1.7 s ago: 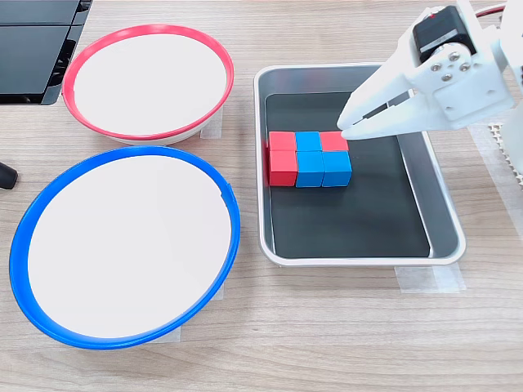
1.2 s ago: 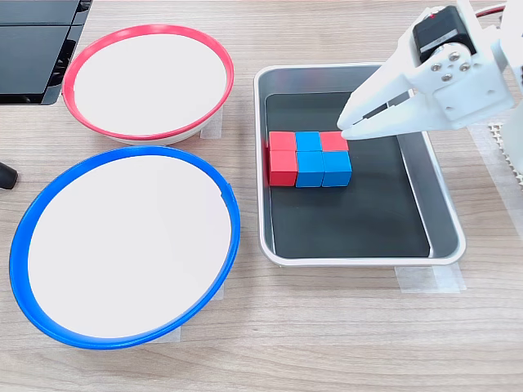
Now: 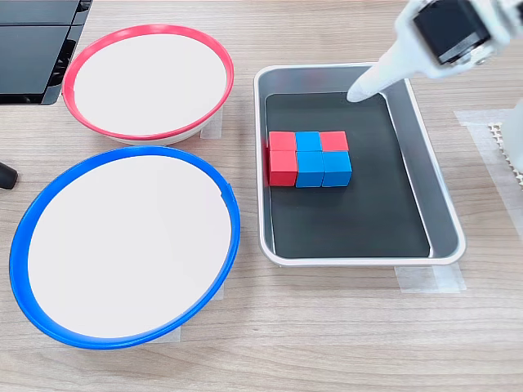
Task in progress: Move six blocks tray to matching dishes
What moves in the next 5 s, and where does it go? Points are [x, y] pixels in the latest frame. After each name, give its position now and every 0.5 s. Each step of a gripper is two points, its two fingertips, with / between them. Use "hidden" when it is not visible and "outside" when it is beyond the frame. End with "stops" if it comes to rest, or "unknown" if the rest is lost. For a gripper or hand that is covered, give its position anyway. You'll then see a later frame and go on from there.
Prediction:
red block: [333, 148] [334, 148] [334, 148] [334, 148] [334, 148] [340, 150] [342, 150] [349, 142] [352, 130] [332, 117] [315, 108]
red block: [282, 148] [284, 167] [287, 185] [290, 198] [292, 202] [290, 206] [289, 211] stops
red block: [283, 168] [287, 188] [291, 208] [294, 222] [295, 226] [294, 231] [293, 238] stops
blue block: [337, 169] [337, 169] [338, 169] [338, 169] [338, 169] [341, 174] [342, 176] [345, 178] [349, 181] stops
blue block: [308, 148] hidden hidden [307, 149] [307, 149] [309, 162] [309, 170] stops
blue block: [310, 169] [310, 170] [311, 172] [311, 172] [311, 172] [312, 185] [312, 195] stops
gripper: [354, 96]/[354, 96] [268, 84]/[268, 84] [269, 138]/[269, 138] [305, 141]/[305, 141] [309, 80]/[309, 80] [304, 142]/[304, 142] [327, 88]/[326, 95] [355, 133]/[332, 152] [371, 142]/[369, 144] [368, 121]/[365, 132] [331, 108]/[324, 126]

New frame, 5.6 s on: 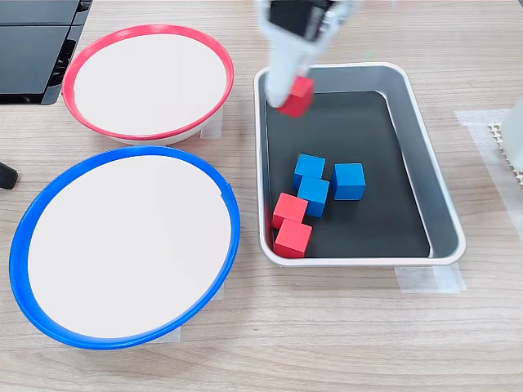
red block: [294, 96] [164, 69] [141, 81] [143, 87] stops
blue block: [349, 181] [349, 181] [349, 181] [349, 181] [347, 177] [280, 182] [197, 191] [130, 241] [110, 269] stops
gripper: [293, 94]/[286, 102] [165, 65]/[149, 72] [293, 89]/[293, 93] [350, 150]/[354, 176] [352, 167]/[357, 194] [343, 163]/[345, 174] [224, 184]/[214, 194] [171, 198]/[142, 214] [315, 135]/[315, 135] [340, 157]/[303, 161] [321, 165]/[311, 166]

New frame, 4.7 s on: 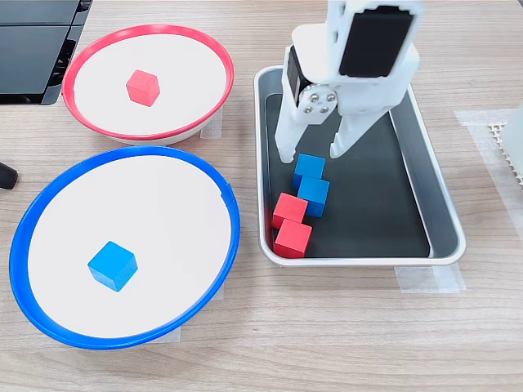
blue block: [309, 171] [319, 177] [328, 182] [331, 181] [333, 175] [302, 126] [149, 257] [159, 266] stops
blue block: [312, 197] [314, 199] [317, 201] [319, 203] [325, 207] [325, 207] [325, 207] [325, 207] [325, 207] [331, 193] [230, 199]
gripper: [327, 160]/[292, 163] [324, 166]/[319, 167] [337, 175]/[295, 184] [359, 185]/[313, 182] [339, 192]/[325, 190] [314, 142]/[299, 144] [183, 236]/[140, 244] [336, 159]/[328, 169] [337, 191]/[322, 222] [334, 186]/[329, 198] [237, 196]/[221, 204]

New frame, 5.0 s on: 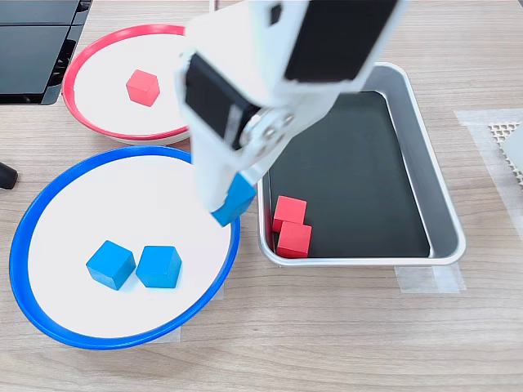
red block: [289, 215] [289, 215] [289, 215] [290, 213] [296, 202] [299, 196] [301, 194] [293, 186] [244, 150] [194, 114] [165, 92]
blue block: [230, 199] [150, 216] [152, 229] stops
gripper: [237, 196]/[221, 204] [190, 208]/[177, 211] [318, 176]/[308, 185] [292, 207]/[279, 222] [298, 197]/[287, 211] [317, 170]/[306, 190] [298, 187]/[284, 211] [313, 186]/[307, 198] [219, 89]/[204, 92] [175, 93]/[150, 94] [313, 145]/[311, 147]

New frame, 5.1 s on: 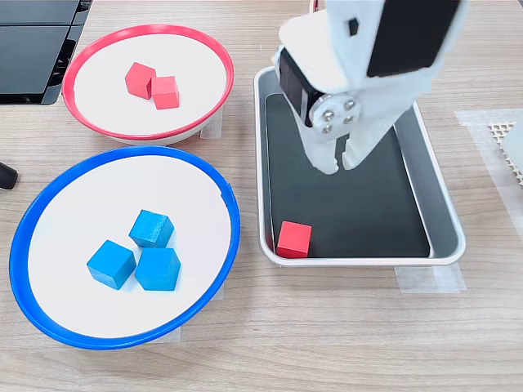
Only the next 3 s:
red block: [165, 92] [165, 92] [165, 92] [165, 92] [165, 92] [161, 99] [158, 103]
red block: [294, 241] [294, 241] [294, 241] [311, 231] [182, 75] [162, 81] [172, 82]
gripper: [341, 170]/[336, 172] [345, 203]/[304, 200] [315, 236]/[283, 232] [323, 232]/[307, 233] [191, 78]/[176, 75] [181, 67]/[177, 66] [337, 107]/[337, 107]

